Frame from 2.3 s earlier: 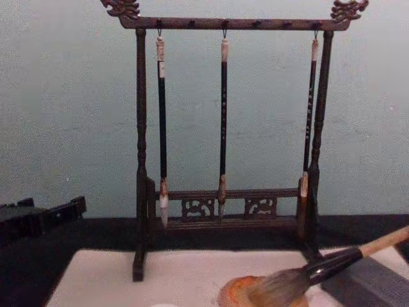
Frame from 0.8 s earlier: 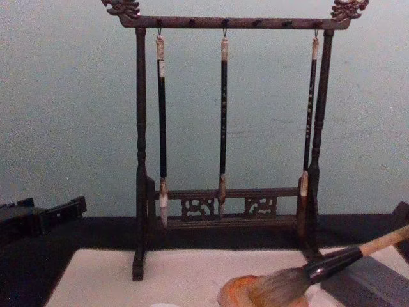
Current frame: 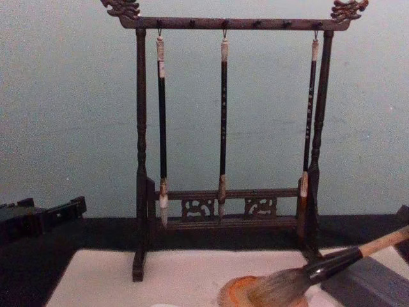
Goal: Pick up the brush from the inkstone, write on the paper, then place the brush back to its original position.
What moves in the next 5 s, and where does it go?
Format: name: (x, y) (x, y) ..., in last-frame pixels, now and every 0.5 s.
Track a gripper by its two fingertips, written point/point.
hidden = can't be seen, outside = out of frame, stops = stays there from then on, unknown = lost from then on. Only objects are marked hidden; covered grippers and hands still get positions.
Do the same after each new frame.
large calligraphy brush with wooden handle: (339, 261) (339, 261) (338, 259) (333, 251) (318, 237) (300, 225) (278, 223) (252, 253) (227, 284) (236, 290) (268, 281)
right gripper: (401, 213)/(408, 227) (408, 225)/(408, 224) (407, 217)/(408, 215) (396, 193)/(405, 195) (374, 169)/(385, 171) (350, 147)/(363, 148) (325, 135)/(337, 136) (296, 163)/(308, 161) (267, 190)/(279, 185) (277, 195)/(288, 190) (313, 186)/(324, 182)

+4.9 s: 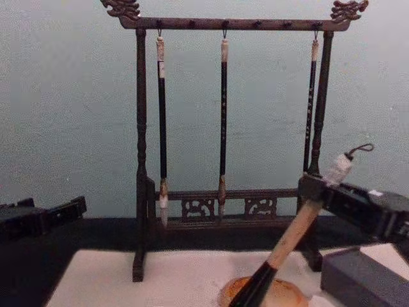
large calligraphy brush with wooden handle: (261, 281) (295, 278) (320, 258) (285, 243) (231, 287) (228, 305) (265, 306) (313, 306) (340, 279) (332, 254) (283, 260)
right gripper: (305, 187)/(316, 183) (344, 184)/(357, 180) (378, 162)/(390, 163) (350, 136)/(363, 137) (289, 175)/(302, 171) (276, 216)/(289, 210) (322, 223)/(334, 218) (378, 223)/(391, 220) (401, 193)/(406, 193) (396, 158)/(401, 159) (355, 154)/(369, 154)

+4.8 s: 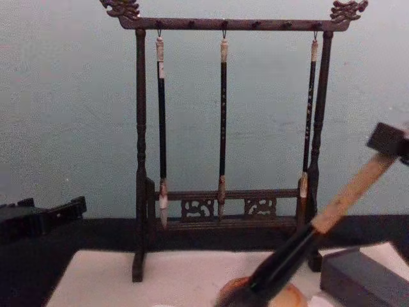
large calligraphy brush with wooden handle: (300, 247) (258, 280) (229, 306) (259, 306) (286, 306) (313, 300) (341, 291) (334, 235) (333, 212) (332, 216) (330, 226)
right gripper: (376, 137)/(390, 139) (324, 180)/(337, 178) (283, 223)/(295, 217) (313, 237)/(326, 232) (352, 231)/(365, 227) (382, 215)/(389, 213) (408, 197)/(408, 198) (405, 145)/(408, 147) (401, 131)/(408, 134) (396, 143)/(405, 145) (391, 159)/(401, 161)

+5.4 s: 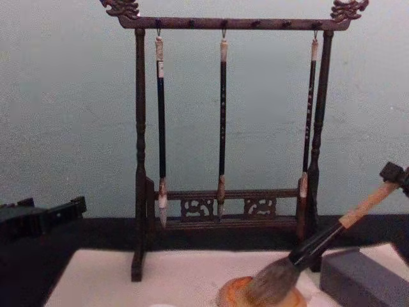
large calligraphy brush with wooden handle: (328, 234) (331, 245) (333, 253) (333, 254) (334, 253) (338, 256) (342, 260) (343, 268) (344, 277) (344, 286) (344, 286)
right gripper: (387, 171)/(398, 173) (391, 185)/(402, 188) (395, 195)/(405, 198) (394, 196)/(406, 201) (391, 186)/(408, 202) (399, 190)/(408, 210) (406, 193)/(408, 217) outside outside outside outside

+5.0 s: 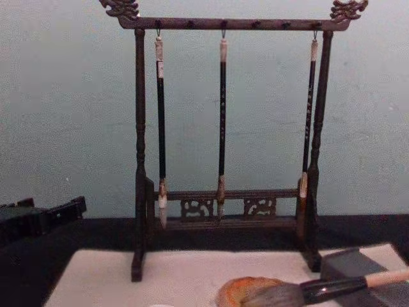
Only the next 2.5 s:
right gripper: outside (389, 198)/(408, 195) (344, 228)/(376, 200) (308, 264)/(342, 222) stops

